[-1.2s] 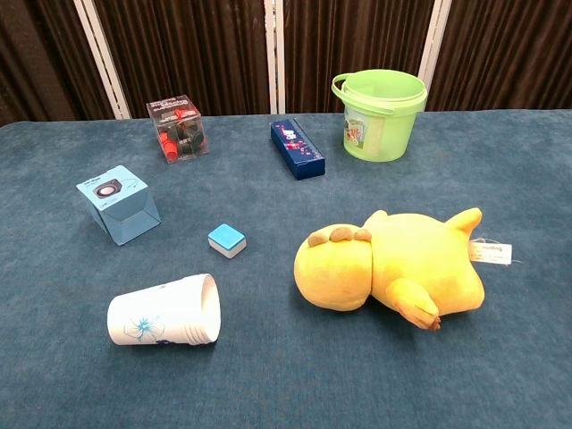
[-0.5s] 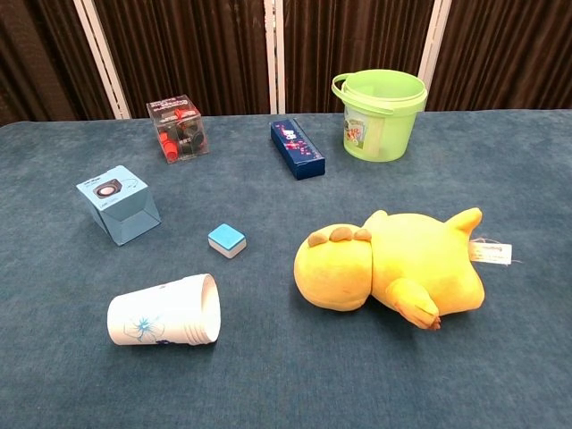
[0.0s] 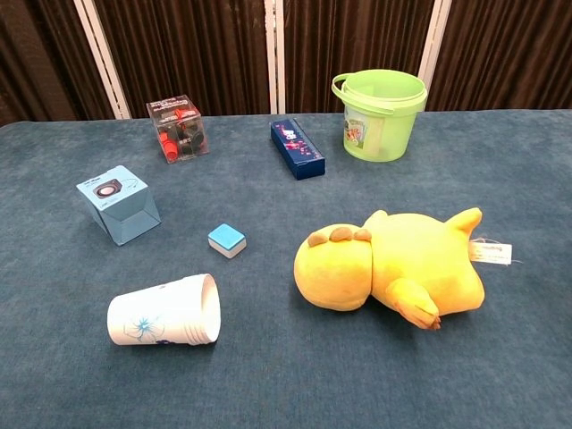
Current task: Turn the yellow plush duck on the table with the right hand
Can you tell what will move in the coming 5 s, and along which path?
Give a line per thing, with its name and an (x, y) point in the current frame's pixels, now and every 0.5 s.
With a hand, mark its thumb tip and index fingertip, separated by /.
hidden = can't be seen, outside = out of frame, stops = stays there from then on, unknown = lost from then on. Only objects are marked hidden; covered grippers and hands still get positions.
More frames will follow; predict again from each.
yellow plush duck: (391, 265) (391, 265) (391, 265) (392, 265) (399, 257) (402, 254) (390, 267) (396, 267) (412, 251) (414, 257) (412, 271)
right robot hand: outside (525, 210)/(469, 152) (437, 236)/(376, 186) (403, 255)/(349, 206) (405, 256)/(354, 209) (415, 252)/(363, 207) (387, 278)/(334, 229) (388, 278)/(338, 229) (419, 242)/(372, 198) (422, 233)/(367, 186) (416, 233)/(350, 181)

